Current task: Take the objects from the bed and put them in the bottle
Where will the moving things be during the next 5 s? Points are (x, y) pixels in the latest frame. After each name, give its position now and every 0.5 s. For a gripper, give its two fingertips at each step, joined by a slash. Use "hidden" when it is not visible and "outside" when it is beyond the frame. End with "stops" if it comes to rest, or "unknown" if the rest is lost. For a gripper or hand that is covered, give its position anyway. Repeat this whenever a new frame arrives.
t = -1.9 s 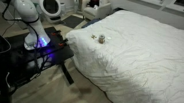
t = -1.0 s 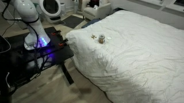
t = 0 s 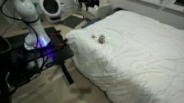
gripper: (87, 10)/(82, 8) (91, 16)/(86, 13) (95, 20)/(90, 17) (96, 24)/(91, 22) (95, 28)/(91, 25) (94, 31)/(90, 28) (94, 33)/(90, 30) (95, 33)/(91, 31) (95, 35)/(91, 32) (95, 36)/(91, 34) (94, 38)/(90, 35)

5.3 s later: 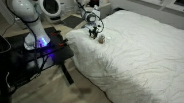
small brown pill: (94, 38) (93, 38) (93, 38) (93, 35) (94, 33) (94, 31) (95, 28) (97, 29) (99, 31) (101, 32) (102, 33)
gripper: (94, 39)/(90, 36) (93, 39)/(91, 38) (92, 38)/(92, 38) (93, 36)/(93, 36) (92, 30)/(92, 30) (93, 27)/(93, 27) (93, 28)/(93, 28) (96, 30)/(96, 30) (98, 31)/(98, 31) (100, 32)/(100, 32) (101, 33)/(101, 33)

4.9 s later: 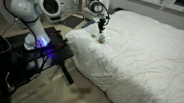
small brown pill: (102, 33) (102, 36) (102, 40) stops
gripper: (101, 33)/(101, 33) (101, 34)/(101, 34) (103, 35)/(101, 33) (103, 32)/(99, 28) (101, 28)/(96, 25) (100, 27)/(96, 25) (99, 30)/(95, 27) (97, 32)/(93, 29) (95, 32)/(91, 29) (93, 34)/(90, 30) (93, 35)/(90, 31)

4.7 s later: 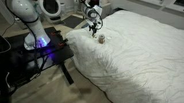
small brown pill: (94, 36) (94, 36) (94, 36) (94, 36) (94, 36) (94, 36) (95, 36) (95, 34) (94, 30) (94, 28) (95, 29)
small brown pill: (93, 35) (93, 35) (93, 35) (93, 35) (93, 35) (93, 35) (93, 35) (94, 34) (93, 30) (93, 27) (94, 29)
gripper: (93, 35)/(90, 31) (93, 35)/(90, 32) (94, 36)/(91, 32) (93, 36)/(91, 34) (94, 36)/(92, 35) (94, 37)/(92, 35) (94, 36)/(94, 36) (94, 34)/(94, 33) (93, 29)/(93, 29) (93, 27)/(93, 27) (94, 28)/(94, 28)

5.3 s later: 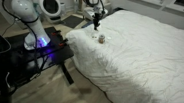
small brown pill: (97, 30) (99, 32) (101, 33) (102, 34) (102, 35) (102, 36) (102, 37) (102, 39) stops
small brown pill: (96, 30) (98, 31) (100, 33) (101, 34) (101, 35) (101, 35) (101, 37) (101, 39) stops
gripper: (95, 30)/(95, 29) (97, 31)/(97, 31) (100, 32)/(100, 32) (102, 34)/(102, 34) (102, 34)/(102, 34) (101, 35)/(101, 35) (102, 37)/(101, 35) (104, 36)/(100, 32) (103, 33)/(99, 30) (100, 30)/(96, 27) (96, 31)/(93, 28)

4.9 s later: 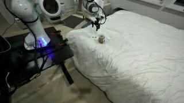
gripper: (97, 31)/(93, 27) (95, 33)/(91, 30) (94, 35)/(90, 32) (93, 36)/(89, 33) (94, 37)/(90, 34) (96, 38)/(92, 35) (96, 38)/(93, 35) (95, 38)/(93, 36) (94, 38)/(92, 36) stops

